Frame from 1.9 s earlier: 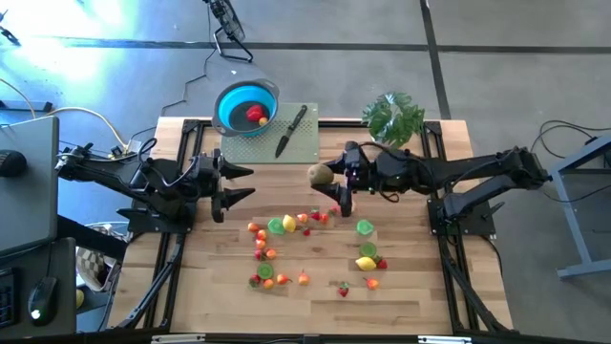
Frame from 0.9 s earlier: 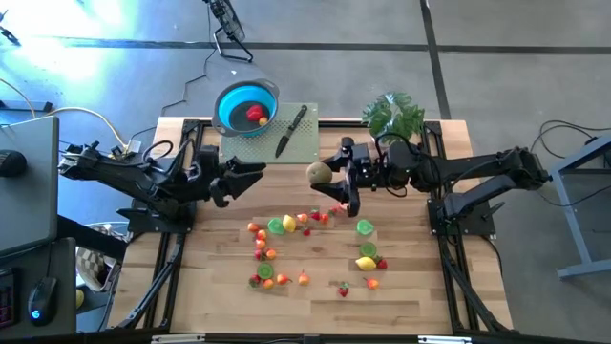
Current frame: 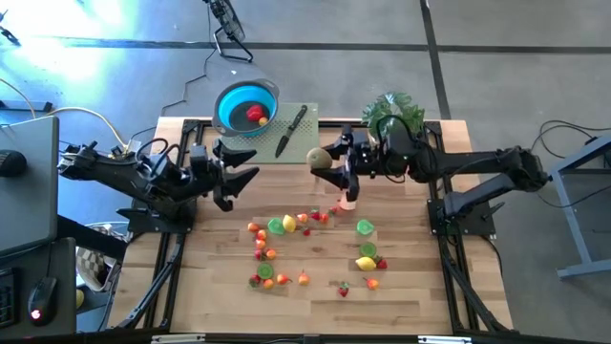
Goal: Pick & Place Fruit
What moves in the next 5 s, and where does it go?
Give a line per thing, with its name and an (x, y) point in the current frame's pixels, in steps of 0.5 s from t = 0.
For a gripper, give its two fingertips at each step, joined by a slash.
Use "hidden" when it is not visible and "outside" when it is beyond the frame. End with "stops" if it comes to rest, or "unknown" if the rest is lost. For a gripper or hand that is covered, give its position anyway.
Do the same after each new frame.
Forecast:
brown kiwi: (319, 160) (312, 146) stops
robot's left gripper: (257, 152)/(260, 168) (247, 145)/(253, 159) (273, 149)/(278, 165) (277, 144)/(285, 164) (292, 144)/(300, 163) (292, 138)/(301, 157) (293, 138)/(304, 161) (297, 139)/(310, 168) (303, 137)/(316, 167) (319, 135)/(331, 165) (320, 138)/(331, 168)
robot's right gripper: (312, 169)/(312, 154) (306, 155)/(306, 140) (306, 161)/(304, 148) (307, 161)/(304, 152) (307, 155)/(304, 149) stops

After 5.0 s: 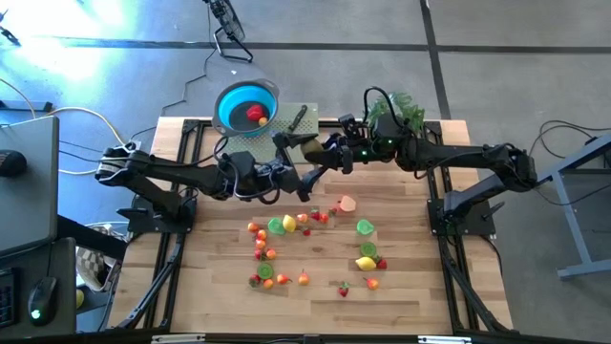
brown kiwi: (311, 148) (311, 148) (310, 149) (310, 149) (307, 148) (292, 135) (277, 123) (263, 108) (247, 105) (239, 114) (240, 118)
robot's left gripper: (320, 138)/(331, 168) (320, 138)/(330, 166) (318, 137)/(328, 161) (318, 137)/(328, 160) (318, 136)/(328, 159) (307, 125)/(320, 148) (277, 105)/(296, 125) (261, 91)/(279, 106) (243, 90)/(260, 97) (230, 91)/(247, 94) (234, 98)/(252, 101)
robot's right gripper: (306, 155)/(305, 151) (306, 155)/(305, 150) (306, 155)/(304, 151) (306, 156)/(304, 152) (309, 159)/(304, 151) (317, 142)/(311, 133) (320, 137)/(314, 127) (320, 138)/(314, 128) (320, 139)/(314, 127) (318, 133)/(315, 123) (318, 134)/(315, 122)

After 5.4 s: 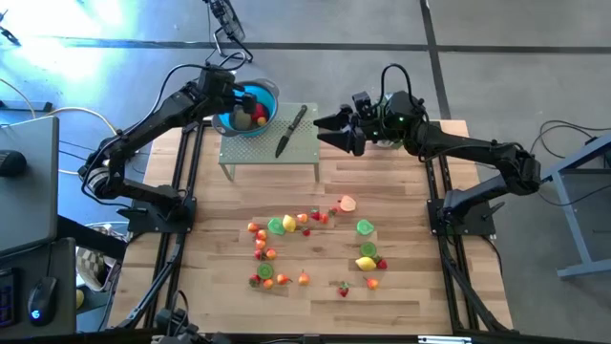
robot's left gripper: (235, 96)/(255, 99) (251, 105)/(260, 106) (257, 103)/(259, 104) (255, 120)/(255, 120) (243, 179)/(243, 179) (255, 209)/(255, 209) (302, 207)/(302, 207) (288, 210)/(288, 210) (280, 187)/(280, 187) (271, 176)/(271, 176) (277, 190)/(277, 190)
robot's right gripper: (318, 135)/(314, 124) (324, 138)/(318, 127) (333, 130)/(329, 125) (331, 132)/(331, 132) (329, 136)/(329, 136) (329, 136)/(329, 136) (330, 138)/(330, 138) (330, 143)/(330, 142) (330, 142)/(330, 142) (330, 141)/(330, 140) (332, 147)/(332, 147)

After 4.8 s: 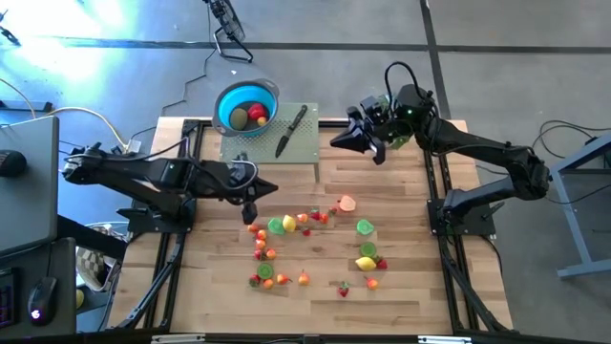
robot's left gripper: (278, 188)/(278, 188) (262, 181)/(262, 181) (257, 183)/(257, 183) stops
robot's right gripper: (331, 144)/(331, 143) (332, 152)/(332, 152) (327, 166)/(327, 166) (335, 186)/(335, 186) (344, 188)/(344, 188) (346, 193)/(352, 182) (344, 194)/(357, 178) (342, 207)/(352, 190) (340, 213)/(347, 194) (340, 216)/(347, 197) (340, 216)/(346, 200)

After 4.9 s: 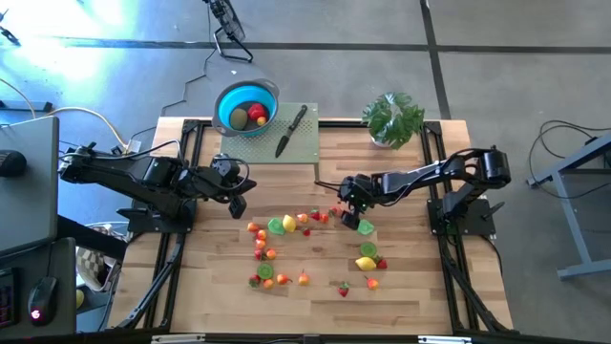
pink peach: (347, 203) (347, 203) (345, 199) (341, 186) (331, 176) (322, 174) (315, 172) (315, 173) (294, 169) (274, 163) (277, 149)
robot's left gripper: (256, 184)/(256, 184) (256, 184)/(256, 184) (256, 184)/(256, 184) (257, 183)/(257, 183) (271, 173)/(271, 173) (277, 166)/(277, 166) (281, 162)/(281, 162) (278, 157)/(278, 157) (255, 146)/(255, 146) (241, 129)/(241, 129) (253, 137)/(253, 137)
robot's right gripper: (340, 216)/(346, 200) (341, 213)/(346, 200) (339, 213)/(343, 200) (335, 193)/(341, 179) (323, 186)/(327, 171) (314, 181)/(316, 165) (311, 182)/(312, 165) (312, 184)/(312, 167) (298, 183)/(299, 166) (266, 171)/(273, 154) (270, 154)/(280, 139)

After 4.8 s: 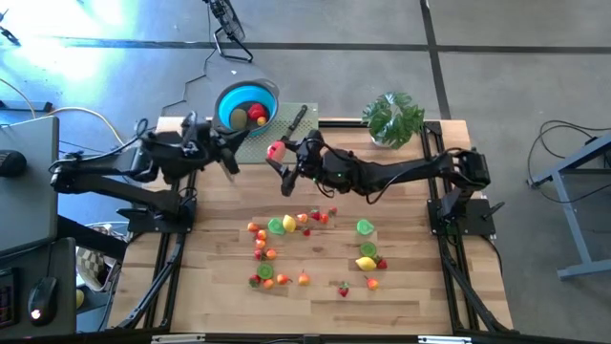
pink peach: (276, 151) (279, 146) (281, 148) (281, 149) (281, 149) (280, 150) (280, 151) (280, 152) (280, 153) (268, 143) (262, 138)
robot's left gripper: (251, 130)/(251, 130) (257, 146)/(257, 146) (264, 154)/(267, 156) (264, 155)/(276, 167) (273, 149)/(285, 158) (275, 144)/(286, 151) (280, 151)/(287, 155) (281, 151)/(287, 155) (280, 151)/(286, 155) (271, 142)/(276, 145) (252, 126)/(259, 129)
robot's right gripper: (268, 158)/(278, 142) (272, 152)/(282, 137) (273, 156)/(282, 140) (273, 157)/(282, 140) (273, 159)/(280, 141) (271, 163)/(278, 145) (272, 162)/(278, 144) (271, 164)/(277, 145) (273, 170)/(281, 145) (282, 159)/(291, 136) (283, 164)/(290, 140)

